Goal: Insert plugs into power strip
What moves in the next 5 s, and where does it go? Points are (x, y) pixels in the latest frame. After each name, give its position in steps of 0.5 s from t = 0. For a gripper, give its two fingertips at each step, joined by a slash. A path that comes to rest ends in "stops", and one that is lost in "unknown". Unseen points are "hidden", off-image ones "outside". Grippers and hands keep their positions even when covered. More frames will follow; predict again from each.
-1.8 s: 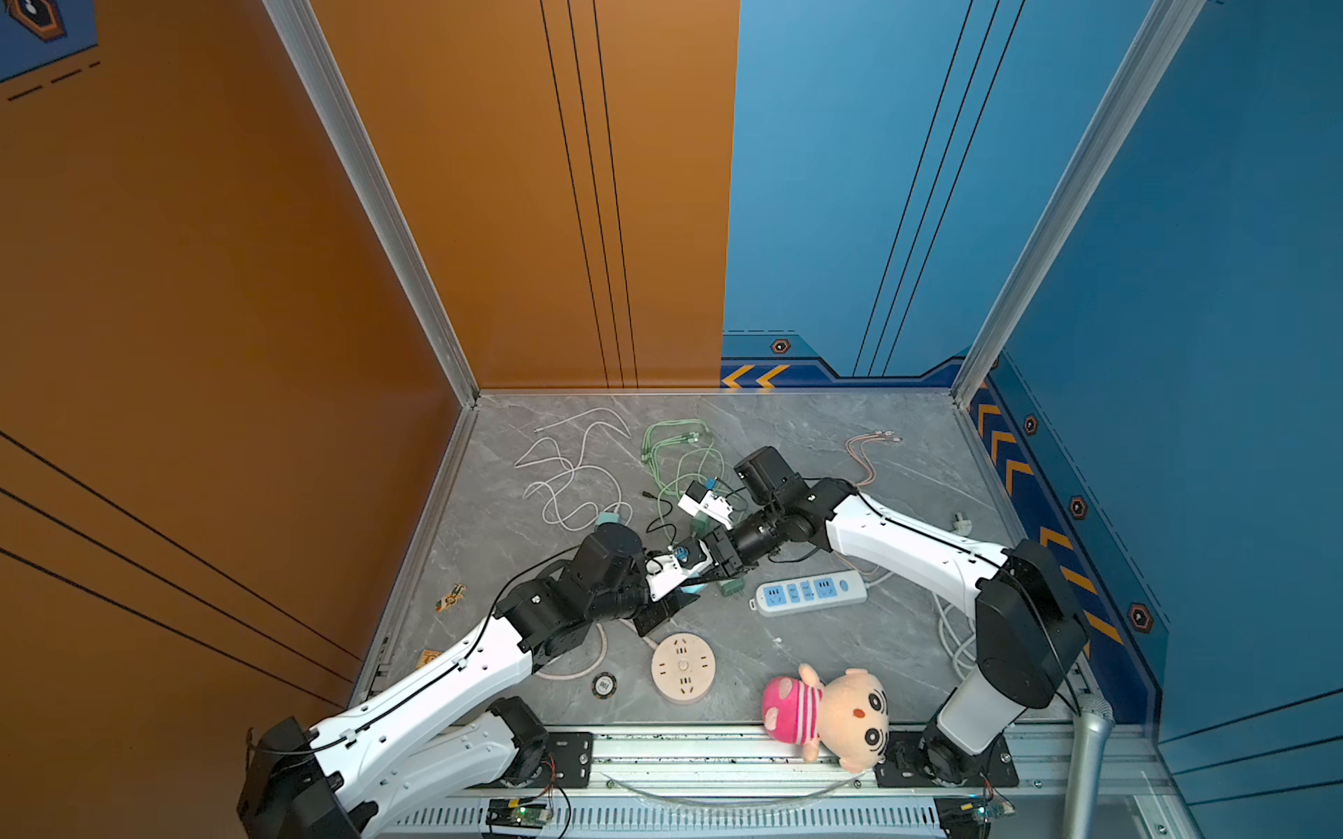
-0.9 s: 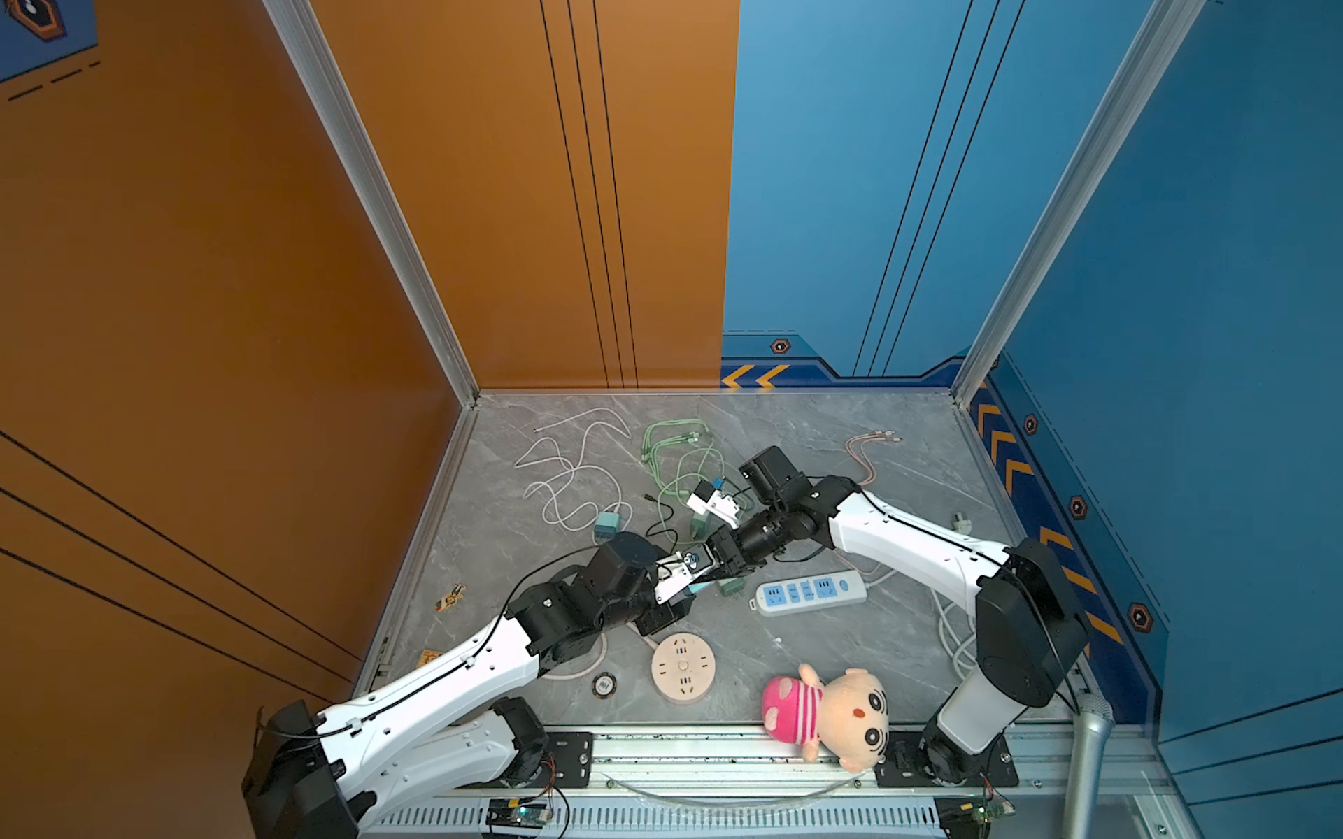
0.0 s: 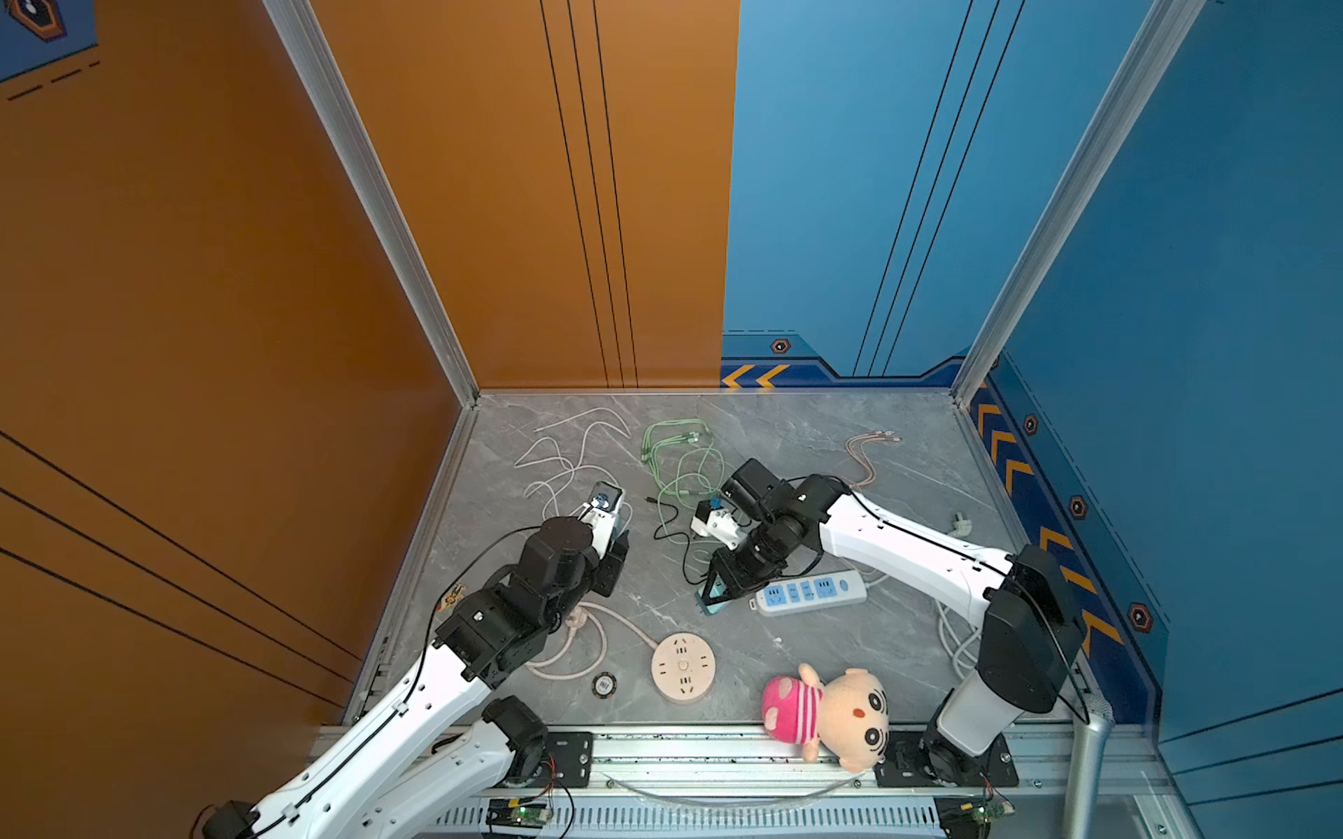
round pink power strip: (682, 667) (682, 667) (682, 667) (682, 667) (658, 665) (634, 657) (639, 634) (644, 618) stops
teal plug with black cable: (713, 598) (724, 587) (726, 585) (728, 584) (724, 577) (718, 567) (715, 561) (713, 556) (711, 554) hidden hidden
robot's left gripper: (599, 521)/(627, 535) (616, 586)/(635, 589) (617, 632)/(641, 629) (622, 631)/(640, 626) (615, 614)/(619, 612) (608, 599)/(609, 598) (605, 577)/(606, 576) (605, 568)/(606, 566) (603, 560)/(614, 548) (616, 603)/(616, 603) (598, 642)/(598, 642)
robot's right gripper: (707, 599)/(717, 595) (717, 588)/(728, 584) (720, 581)/(732, 577) (723, 579)/(734, 575) (721, 583)/(731, 576) (713, 571)/(723, 563) (713, 566)/(723, 558) (713, 560)/(722, 550) (708, 552)/(717, 542) (704, 544)/(713, 534) (698, 544)/(707, 534)

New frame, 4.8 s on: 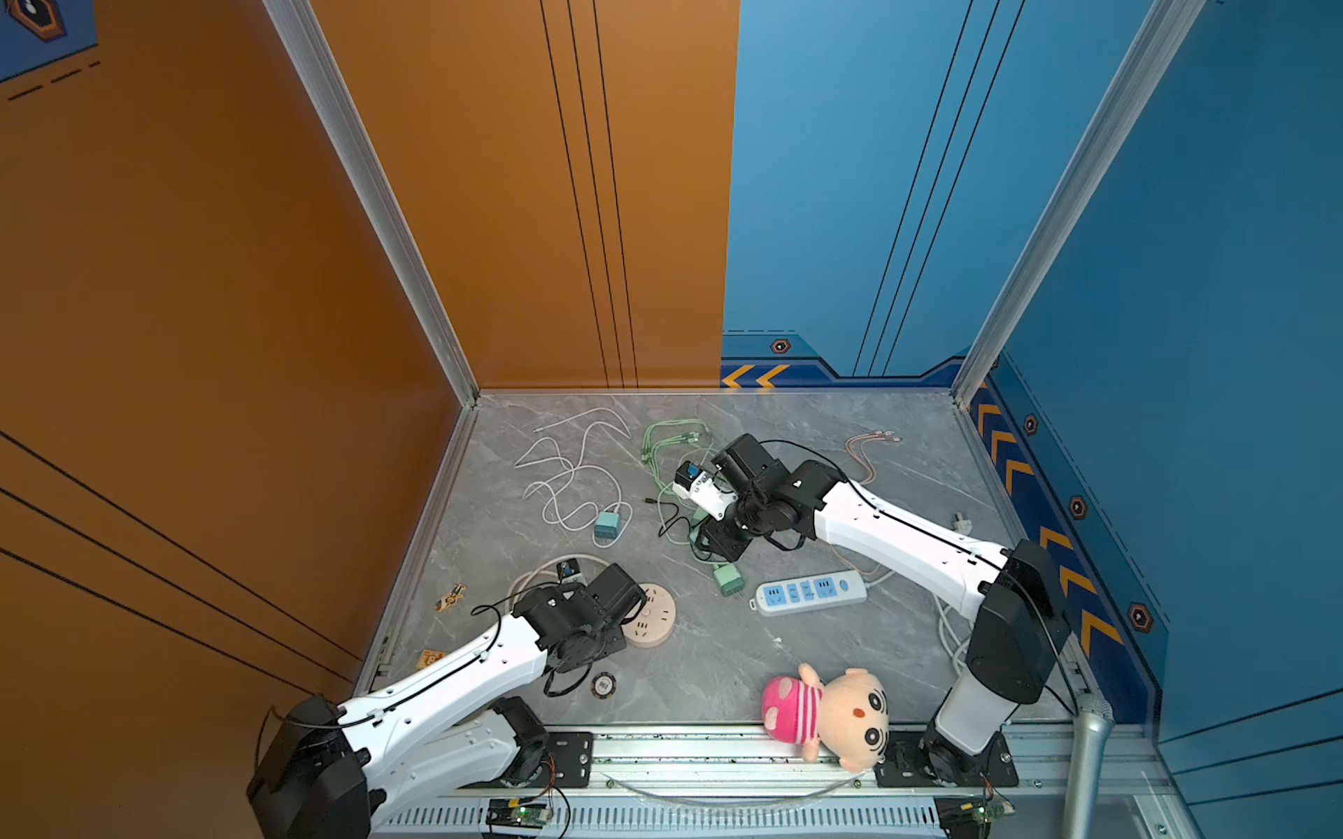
round pink power strip: (646, 615) (659, 606) (669, 600) stops
robot's left gripper: (596, 639)/(596, 639) (615, 631)/(615, 631) (642, 620)/(642, 620) (600, 596)/(600, 596) (578, 595)/(578, 595) (569, 594)/(569, 594) stops
robot's right gripper: (700, 543)/(708, 533) (699, 551)/(706, 539) (699, 556)/(706, 544) (686, 569)/(689, 555) (685, 571)/(684, 556) (677, 580)/(674, 565) (675, 581)/(671, 567) (672, 585)/(668, 571) stops

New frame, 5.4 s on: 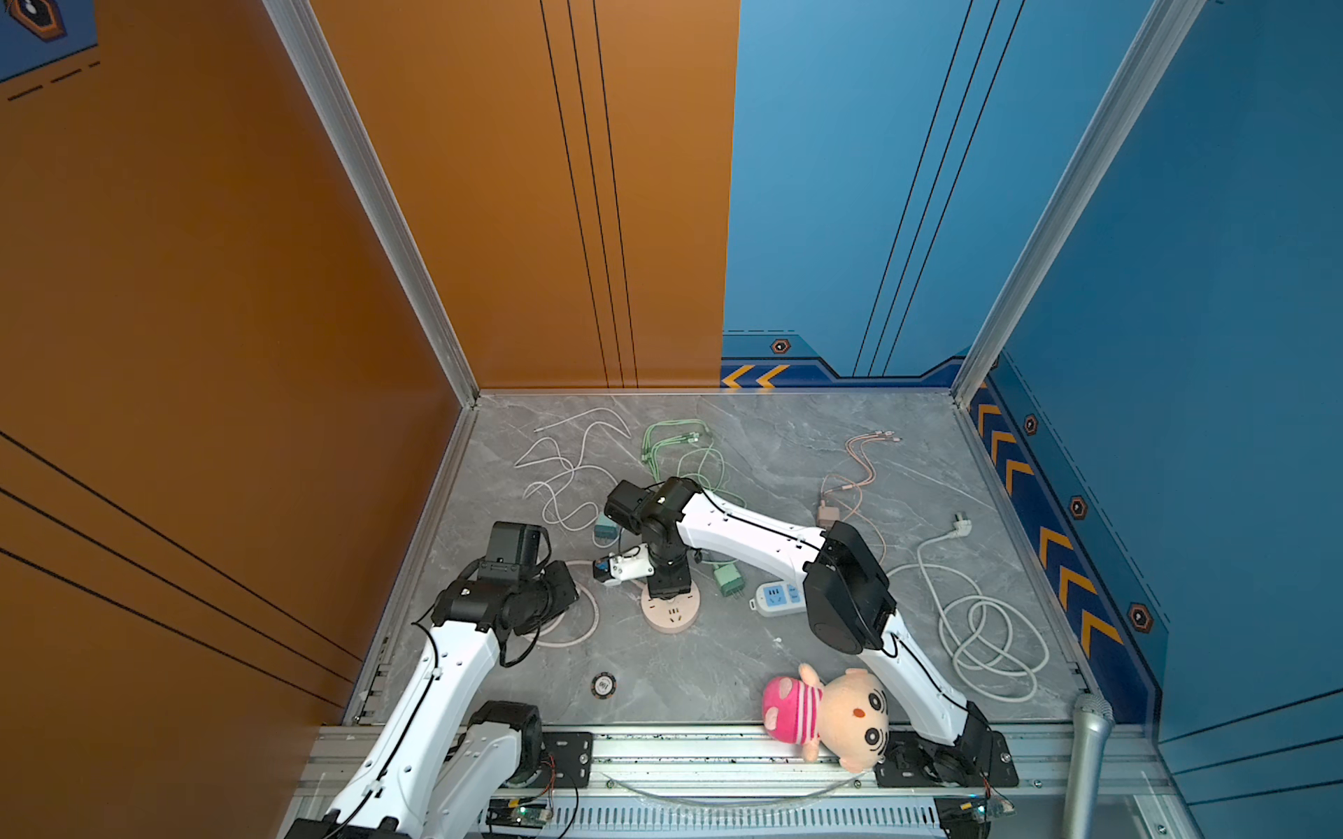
robot's left gripper: (567, 595)/(567, 595) (568, 587)/(568, 587) (579, 560)/(582, 559) (600, 551)/(603, 550) (589, 542)/(592, 540) (583, 544)/(586, 542) stops
robot's right gripper: (667, 597)/(662, 567) (663, 599)/(657, 552) (687, 589)/(686, 534) (701, 588)/(704, 545) (673, 586)/(673, 550) (669, 592)/(667, 565) (666, 590)/(664, 571) (667, 589)/(666, 575) (666, 589)/(665, 574) (670, 594)/(670, 565) (678, 595)/(677, 555)

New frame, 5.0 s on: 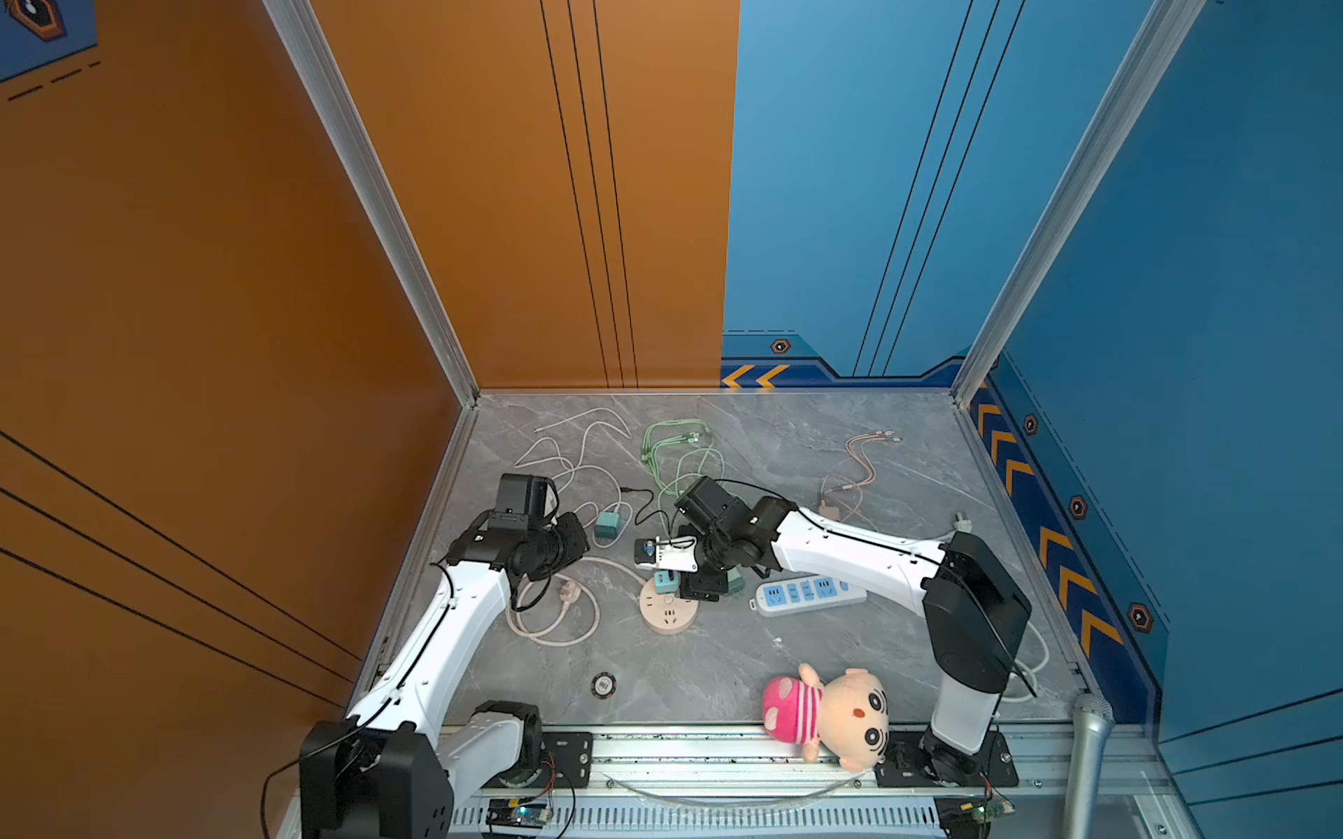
robot's left gripper: (582, 545)/(584, 544) (606, 530)/(608, 529) (606, 524)/(623, 516) (594, 527)/(616, 520) (595, 520)/(620, 516) (603, 526)/(626, 523) (602, 518)/(621, 516) (622, 518)/(642, 524) (643, 520)/(662, 531) (649, 523)/(667, 536) (652, 531)/(669, 544)
robot's right gripper: (678, 594)/(678, 554) (721, 579)/(727, 537) (723, 540)/(744, 497) (715, 525)/(740, 483) (714, 523)/(740, 484) (709, 511)/(737, 477) (706, 494)/(736, 469) (686, 492)/(710, 475) (672, 516)/(692, 498) (669, 524)/(687, 508) (658, 533)/(673, 519)

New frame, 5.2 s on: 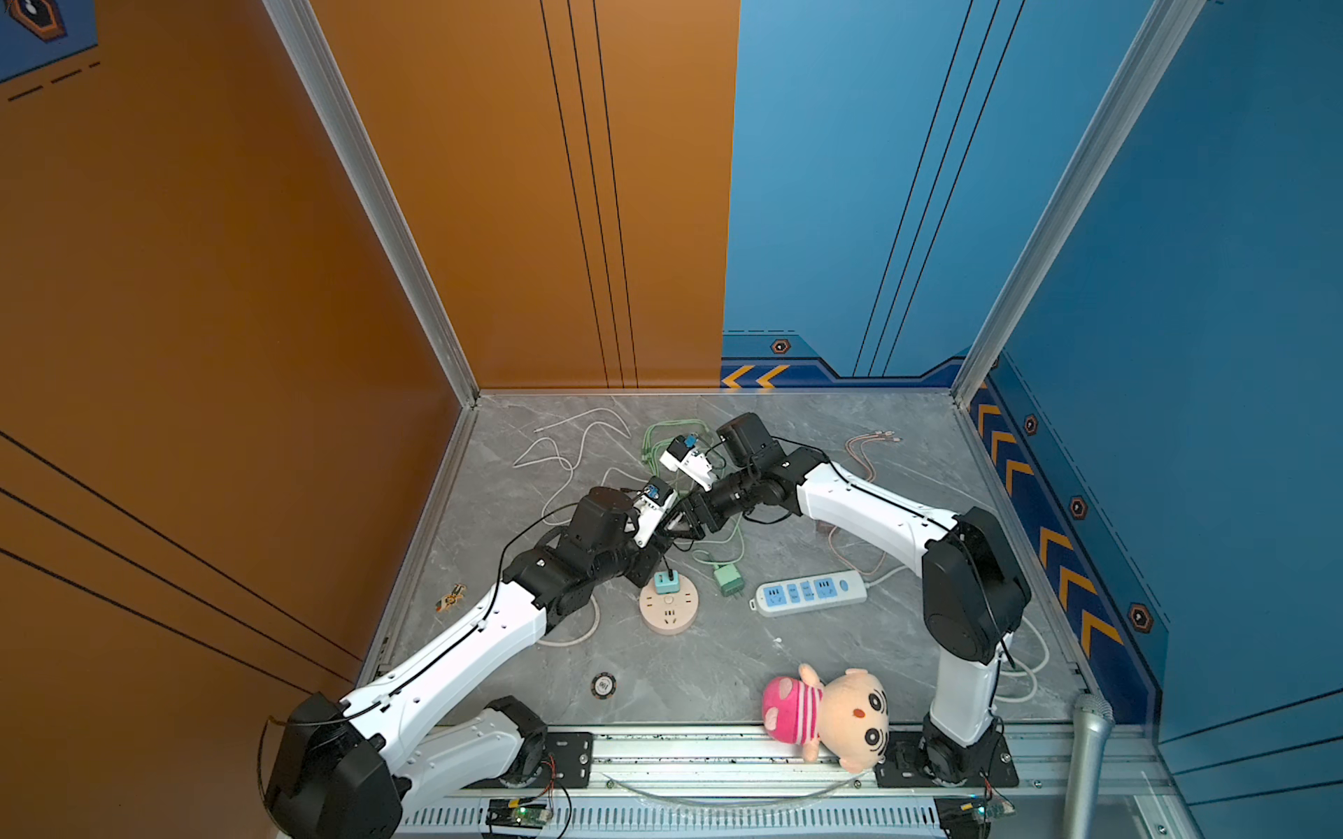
teal plug with white cable: hidden hidden hidden hidden hidden (660, 558) (662, 555) (671, 575) (675, 600) stops
robot's left gripper: (652, 529)/(670, 543) (655, 534)/(671, 548) (655, 535)/(671, 550) (655, 537)/(671, 552) (648, 534)/(671, 554) (606, 500)/(645, 520) (591, 506)/(631, 518) (580, 509)/(620, 517) stops
robot's right gripper: (658, 532)/(672, 519) (653, 542)/(663, 529) (658, 546)/(665, 534) (659, 548)/(665, 538) (659, 551)/(664, 542) (665, 563)/(670, 554) (660, 545)/(664, 535) (676, 585)/(677, 570) (677, 596)/(677, 581) (673, 602)/(672, 587) (671, 605)/(670, 591)

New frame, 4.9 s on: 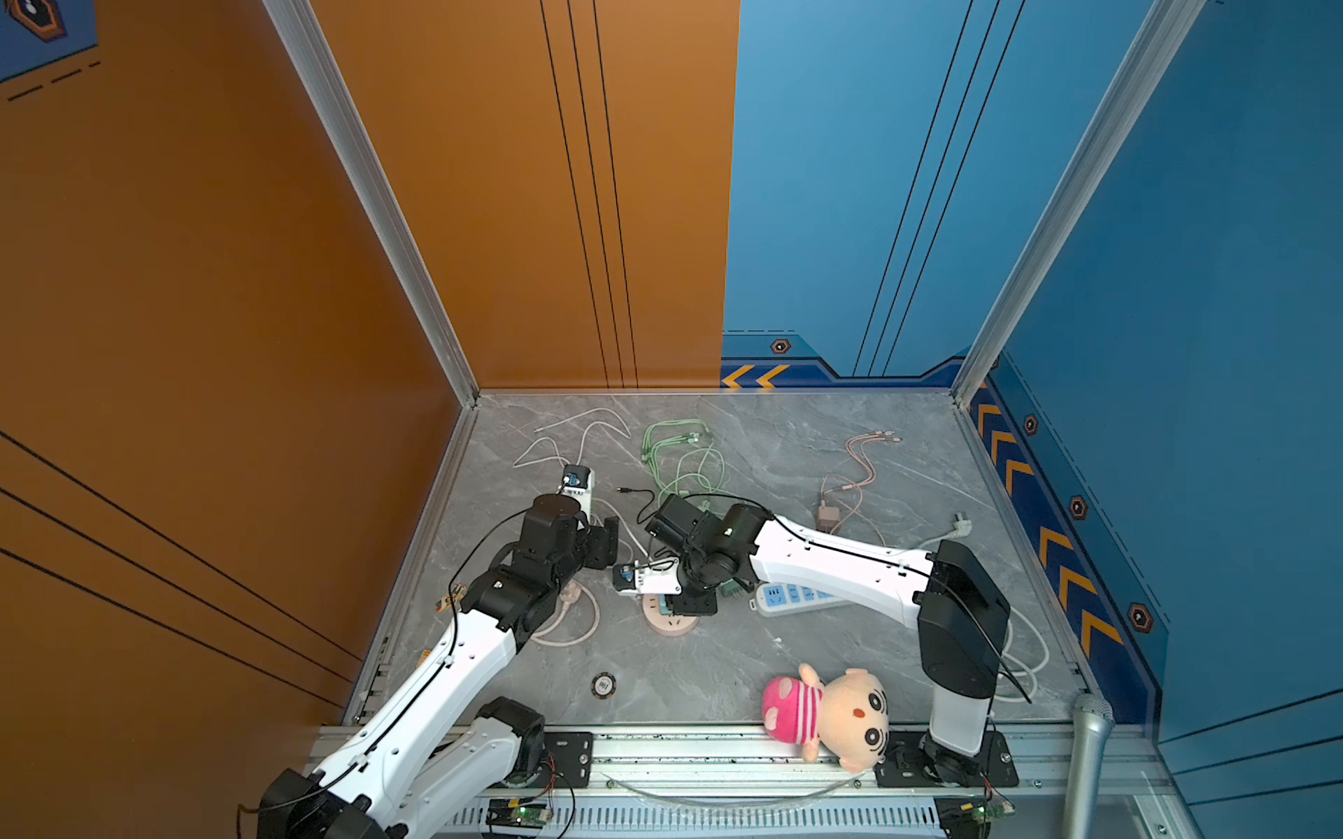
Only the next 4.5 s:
robot's right gripper: (671, 605)/(670, 591) (672, 609)/(671, 594) (672, 613)/(671, 598) (672, 612)/(671, 598) (674, 614)/(673, 599) (672, 611)/(671, 596) (673, 611)/(673, 589) (677, 614)/(677, 586) (700, 622)/(701, 593) (723, 578)/(727, 567)

